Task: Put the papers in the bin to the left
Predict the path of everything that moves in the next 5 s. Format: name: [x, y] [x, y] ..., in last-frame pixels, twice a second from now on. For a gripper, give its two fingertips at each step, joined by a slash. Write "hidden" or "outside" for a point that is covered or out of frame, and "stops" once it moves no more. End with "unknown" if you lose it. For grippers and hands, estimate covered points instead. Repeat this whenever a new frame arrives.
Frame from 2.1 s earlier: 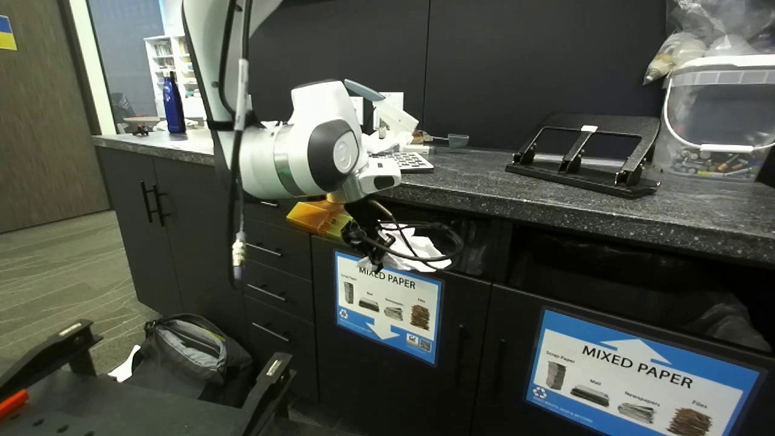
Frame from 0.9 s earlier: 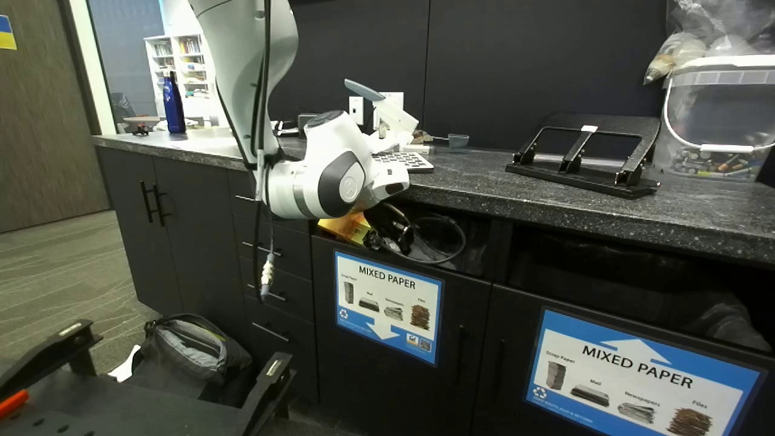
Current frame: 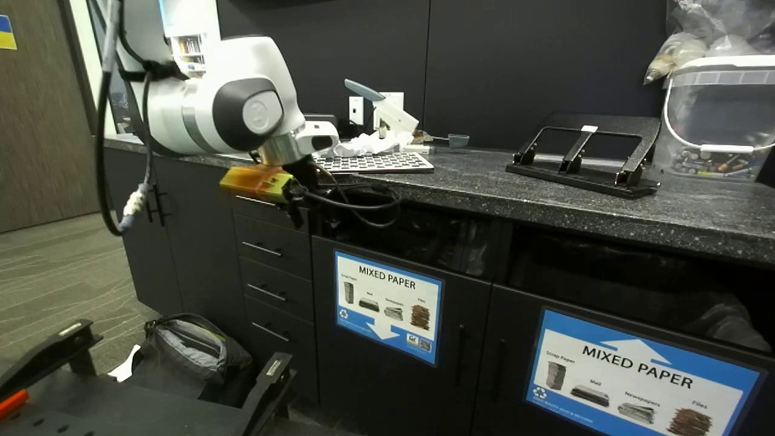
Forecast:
long crumpled white paper: [344, 147] [344, 147] [344, 147] [344, 147] [346, 147] [351, 147] [345, 149] [311, 160] [294, 184] [332, 213] [368, 238]
gripper: [333, 232]/[300, 225] [293, 174]/[256, 168] [297, 100]/[265, 92] [336, 138]/[308, 130] [348, 152]/[323, 145] [352, 157]/[340, 156] [342, 157]/[340, 157] [300, 169]/[297, 170] [264, 192]/[261, 192] [306, 239]/[302, 239] [354, 252]/[352, 251]

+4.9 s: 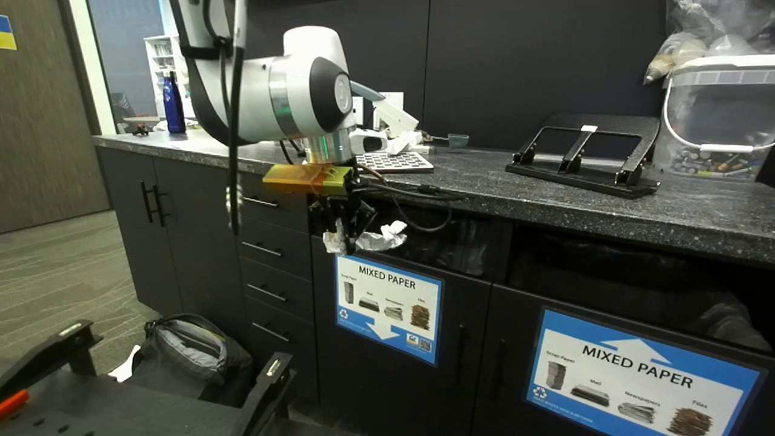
long crumpled white paper: [366, 239] [386, 233] [398, 230] hidden hidden hidden hidden hidden hidden hidden hidden
gripper: [350, 251]/[347, 250] [384, 237]/[382, 236] [394, 245]/[383, 243] [404, 238]/[375, 235] [396, 226]/[363, 227] [359, 186]/[320, 191] [363, 98]/[326, 100] [376, 78]/[339, 75] [395, 115]/[361, 109] [418, 139]/[386, 136] [424, 147]/[393, 145]

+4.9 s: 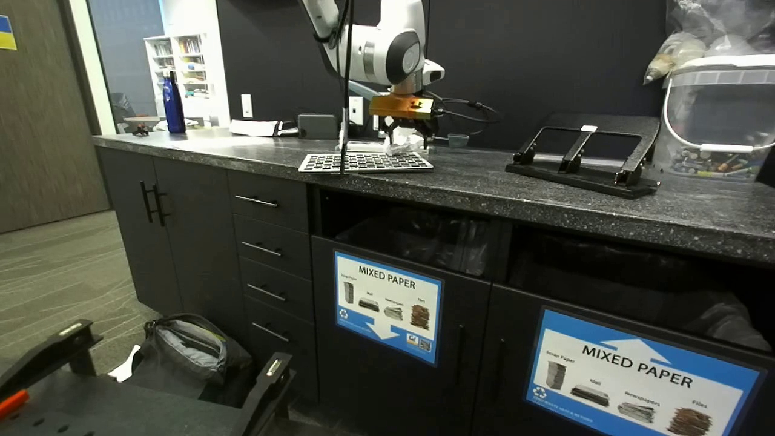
crumpled white paper: [402, 143] [395, 141] [393, 140] [389, 140] [389, 140] [392, 131] [395, 116] [381, 107] [304, 147] [279, 234] [305, 232]
gripper: [425, 146]/[394, 144] [413, 143]/[383, 140] [402, 137]/[372, 133] [397, 149]/[368, 145] [394, 154]/[382, 153] [397, 145]/[394, 145] [393, 117]/[391, 118] [374, 108]/[371, 109] [292, 136]/[289, 137] [250, 236]/[246, 236] [306, 272]/[303, 271]

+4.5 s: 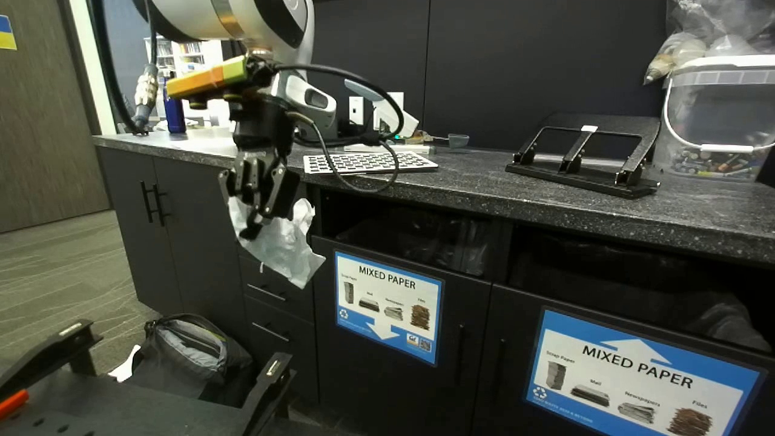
crumpled white paper: [277, 240] [307, 231] [337, 222] [362, 214] [368, 213] [376, 216] [380, 228] hidden hidden hidden hidden
gripper: [252, 242]/[248, 241] [310, 272]/[307, 271] [341, 260]/[338, 259] [347, 235]/[345, 234] [353, 235]/[351, 234] [363, 230]/[361, 229] [371, 235]/[364, 231] [375, 234]/[354, 224] [365, 246]/[337, 240] [330, 244]/[292, 239] [316, 263]/[264, 261]

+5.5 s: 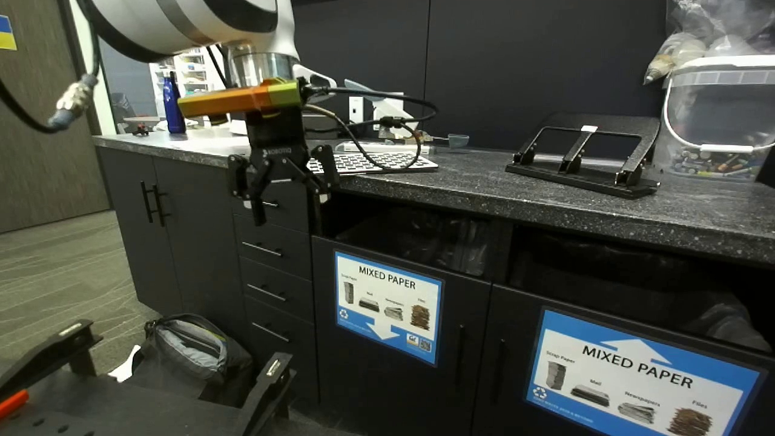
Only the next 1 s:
gripper: [322, 218]/[266, 223] [286, 164]/[230, 164] [212, 72]/[150, 67]

